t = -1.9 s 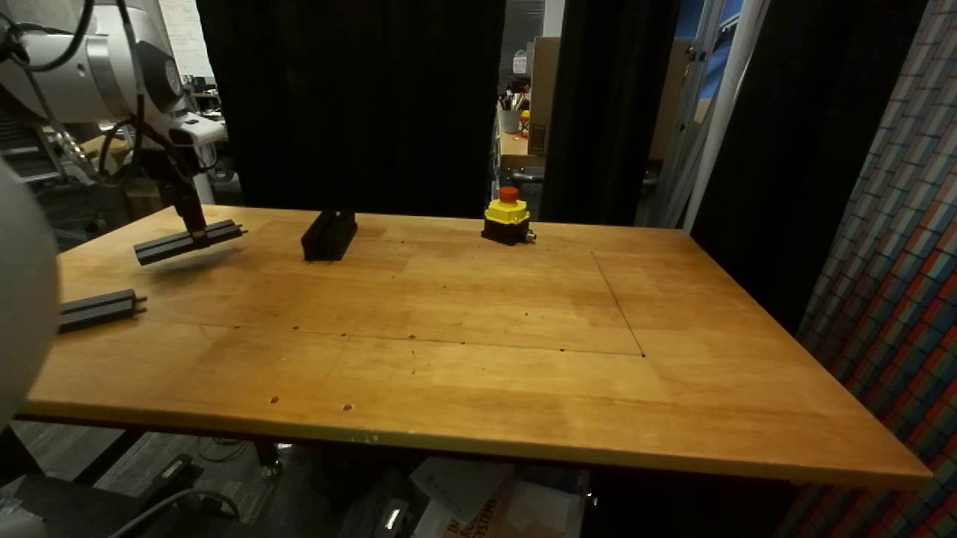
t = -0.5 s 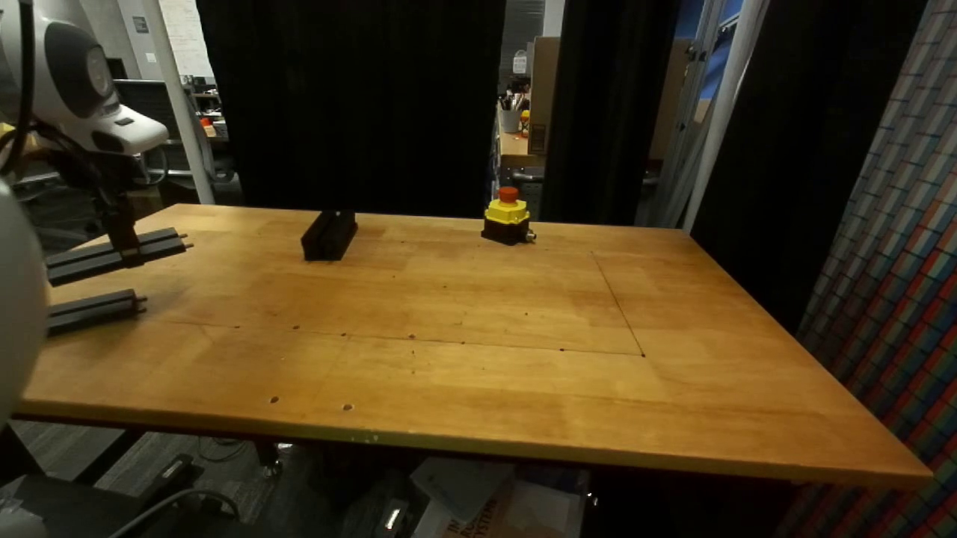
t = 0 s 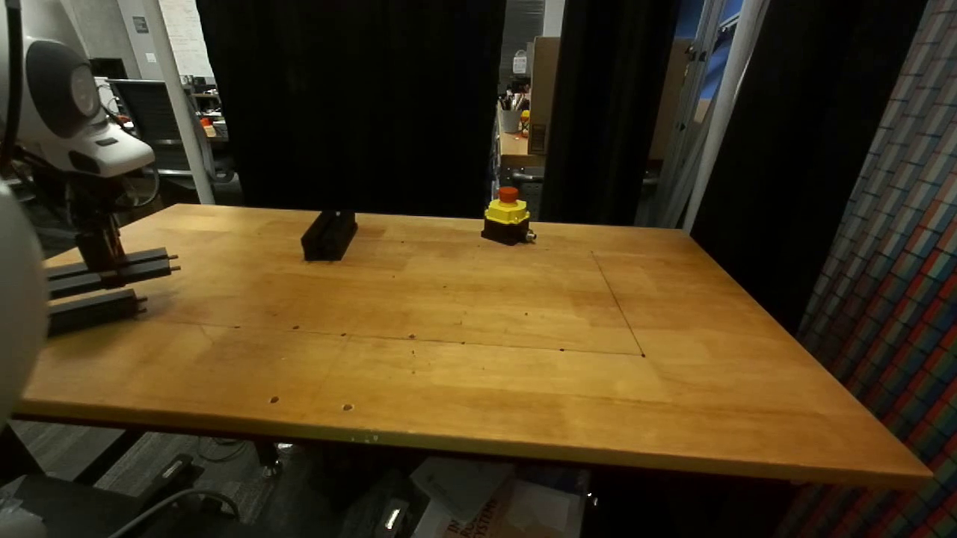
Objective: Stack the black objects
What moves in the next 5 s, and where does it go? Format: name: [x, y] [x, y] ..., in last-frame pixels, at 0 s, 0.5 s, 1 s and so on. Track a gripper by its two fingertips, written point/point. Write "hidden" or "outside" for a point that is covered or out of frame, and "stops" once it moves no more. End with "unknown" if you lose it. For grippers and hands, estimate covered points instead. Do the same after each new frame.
black bar with end pins: [100, 275] [76, 287] [69, 293] [70, 296] [64, 300] [59, 300] [55, 300] [56, 302] stops
gripper: [118, 284]/[118, 260] [87, 299]/[87, 272] [79, 305]/[81, 278] [80, 310]/[83, 283] [71, 314]/[75, 287] [62, 315]/[65, 287] [60, 313]/[63, 286] [60, 315]/[64, 289] [57, 318]/[63, 282] [56, 323]/[63, 288] [59, 329]/[65, 295]

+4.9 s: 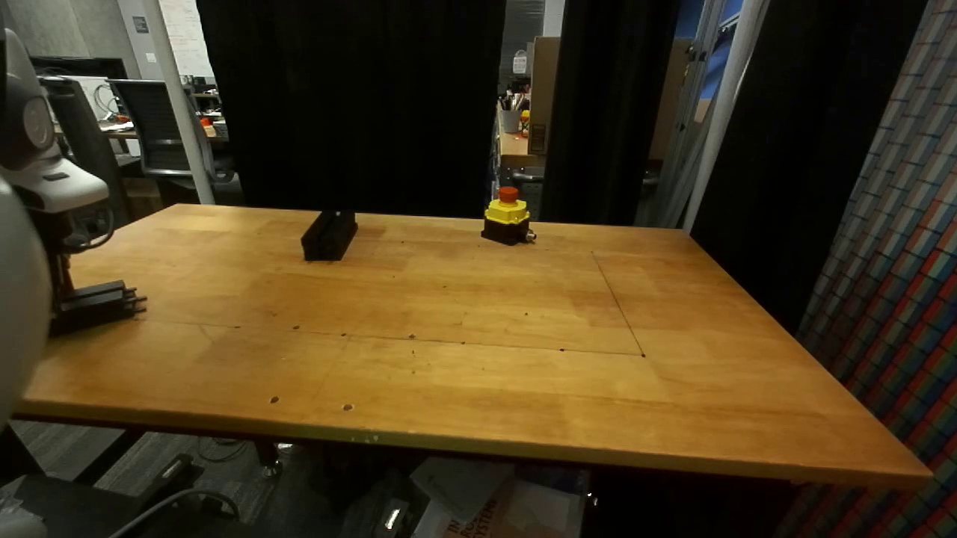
black bar with end pins: [60, 306] [60, 306] [64, 303] [87, 298] [132, 269] [188, 229] [245, 189] [275, 186] [289, 192] [299, 194] [304, 198]
black bar with end pins: [69, 317] [69, 317] [73, 314] [97, 308] [144, 278] [203, 234] [262, 191] [293, 188] [307, 193] [317, 195] [322, 198]
gripper: [59, 328]/[65, 294] [63, 332]/[68, 300] [73, 327]/[76, 303] [103, 320]/[102, 297] [144, 291]/[137, 270] [231, 231]/[206, 220] [295, 176]/[256, 171] [310, 185]/[270, 181] [322, 193]/[284, 191] [324, 191]/[287, 189] [329, 200]/[294, 199]

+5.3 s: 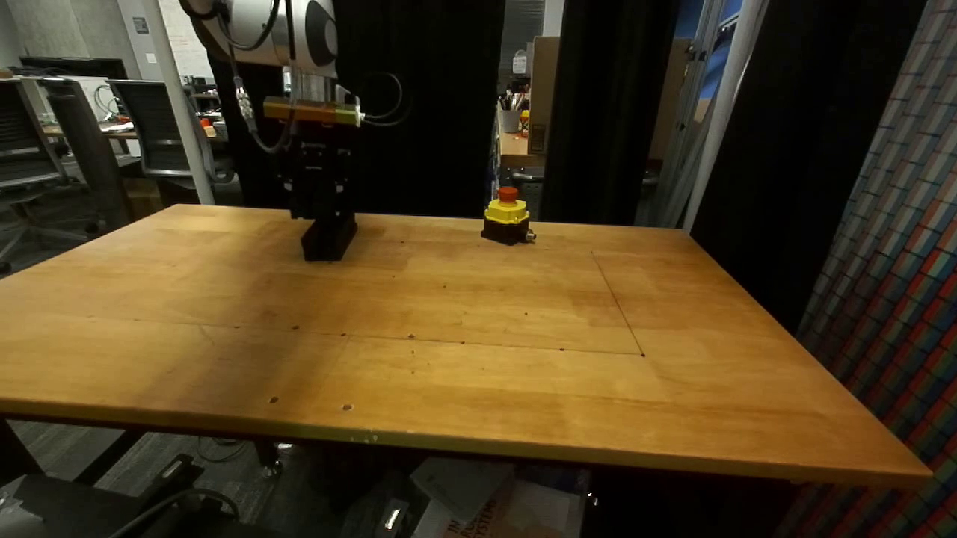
gripper: [336, 205]/[301, 204] [342, 207]/[308, 207] [345, 211]/[311, 210] [350, 213]/[317, 213] [351, 218]/[317, 217] [351, 219]/[317, 218] [354, 218]/[312, 217] [353, 217]/[308, 216] [346, 193]/[300, 191] [328, 137]/[276, 131] [277, 130]/[222, 117]

